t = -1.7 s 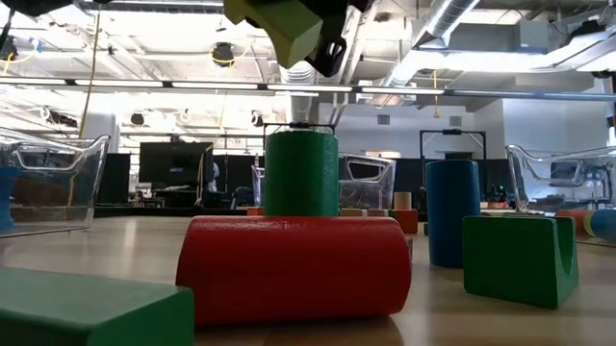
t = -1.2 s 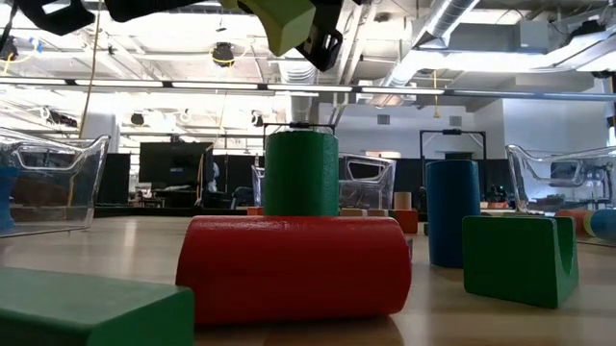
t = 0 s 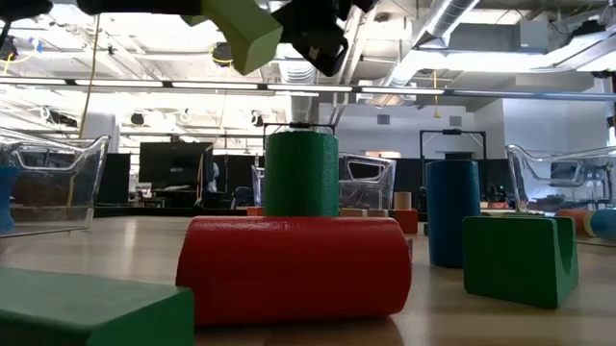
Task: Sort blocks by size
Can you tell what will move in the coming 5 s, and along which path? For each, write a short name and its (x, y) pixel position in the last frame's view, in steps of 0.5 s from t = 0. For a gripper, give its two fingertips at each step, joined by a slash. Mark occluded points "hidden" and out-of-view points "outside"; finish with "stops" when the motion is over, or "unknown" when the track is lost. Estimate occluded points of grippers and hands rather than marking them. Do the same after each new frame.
light green block: (233, 25) (127, 17) (47, 18) (13, 52) (4, 121) (1, 160) (6, 161) (10, 177) (14, 199) (17, 216) (17, 216)
robot's left gripper: outside/(207, 3) outside (52, 5)/(14, 6) (13, 2)/outside outside outside (5, 132)/outside (14, 130)/outside (43, 75)/outside outside outside
robot's right gripper: outside/(256, 34) (357, 39)/(339, 97) (369, 30)/(349, 92) (374, 26)/(352, 89) (419, 32)/(386, 97) (459, 28)/(414, 96) (464, 25)/(417, 94) (468, 29)/(421, 96) (478, 35)/(428, 99) outside/(483, 83) outside/(589, 49)

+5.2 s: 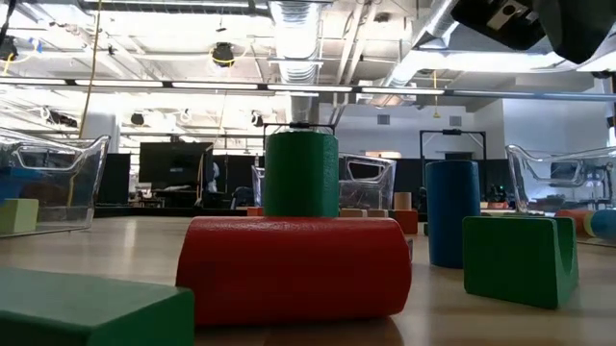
flat dark green block: (89, 310) (89, 310) (89, 310) (89, 310) (89, 310) (89, 310) (89, 310) (89, 310) (89, 310) (83, 313) (100, 246)
large red cylinder: (294, 270) (294, 270) (294, 270) (294, 270) (294, 270) (294, 270) (294, 270) (294, 270) (294, 270) (294, 270) (307, 274)
robot's left gripper: outside outside outside outside (158, 77)/(43, 32) (76, 59)/outside (53, 152)/outside (14, 176)/outside (49, 277)/outside (20, 319)/outside (69, 248)/outside
robot's right gripper: outside/(589, 48) outside/(581, 53) outside/(593, 50) outside outside outside outside outside outside outside outside

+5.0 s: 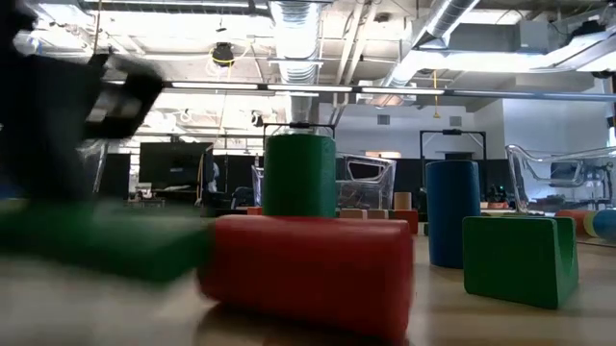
flat dark green block: (101, 241) (208, 54) (246, 50) (261, 61) (265, 57) (269, 47) (268, 44) (267, 41) (265, 26) (264, 19) (269, 26)
robot's left gripper: (81, 226)/(12, 241) (201, 43)/(183, 37) (244, 63)/(234, 56) (256, 74)/(247, 67) (259, 69)/(251, 62) (258, 59)/(249, 51) (257, 59)/(248, 51) (257, 59)/(248, 51) (255, 44)/(245, 35) (255, 36)/(243, 26) (257, 36)/(244, 25)
robot's right gripper: outside outside (330, 21)/outside (313, 84)/(309, 62) (291, 82)/(291, 60) (282, 77)/(282, 59) (278, 70)/(277, 63) (274, 65)/(272, 46) (269, 27)/(267, 12) stops

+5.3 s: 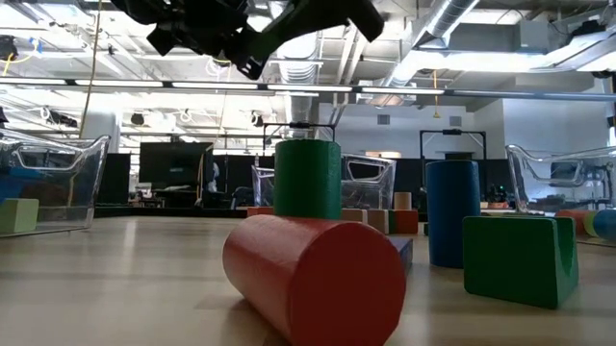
flat dark green block: (274, 34) (318, 87) (337, 116) (347, 155) hidden hidden hidden hidden hidden hidden hidden
robot's left gripper: (263, 38)/(246, 23) (251, 74)/(233, 56) (231, 103)/(210, 85) (229, 125)/(206, 110) (237, 121)/(214, 107) (237, 122)/(214, 108) (238, 123)/(216, 110) (242, 130)/(222, 119) (237, 135)/(216, 124) (244, 140)/(226, 132) (249, 149)/(238, 144)
robot's right gripper: (280, 38)/(278, 29) (320, 93)/(318, 86) (332, 132)/(332, 128) (337, 168)/(338, 168) (331, 171)/(332, 171) (331, 171)/(332, 171) (327, 168)/(329, 169) (325, 142)/(327, 144) (346, 71)/(340, 81) (429, 49)/(401, 66) outside/(457, 21)

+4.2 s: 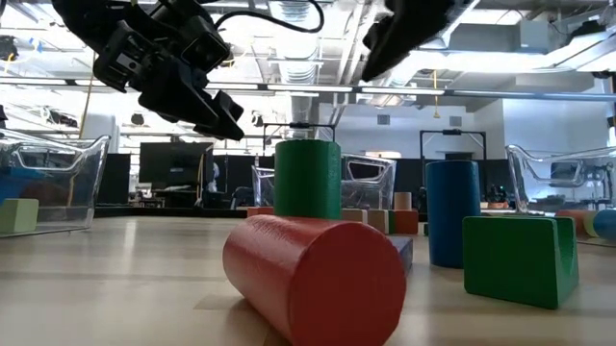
robot's left gripper: (237, 135)/(216, 124) (247, 145)/(233, 140) (248, 151)/(237, 146) (249, 155)/(241, 155) (260, 183)/(251, 188) (293, 196)/(285, 201) (307, 170)/(289, 171) (277, 142)/(237, 133) (281, 104)/(234, 89) (296, 105)/(255, 89) (321, 121)/(287, 103)
robot's right gripper: (376, 66)/(361, 79) (470, 24)/(432, 48) outside/(465, 11) outside/(477, 6) outside/(457, 8) (490, 20)/(457, 37) (491, 69)/(459, 75) (495, 63)/(462, 71) outside/(492, 33) outside outside

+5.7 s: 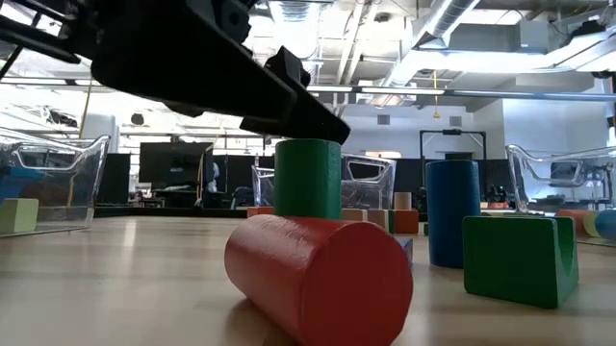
green cylinder: (307, 202) (307, 202) (308, 202) (311, 200) (321, 136) (332, 44) (345, 10) (353, 7) hidden hidden hidden
robot's left gripper: (337, 135)/(289, 114) (368, 165)/(334, 158) (356, 185)/(320, 184) (349, 184)/(328, 184) (354, 111)/(335, 103) outside outside outside outside outside outside
robot's right gripper: outside outside outside outside outside outside outside/(382, 7) (369, 15)/(365, 29) (356, 2)/(353, 18) outside/(349, 10) (362, 19)/(359, 28)

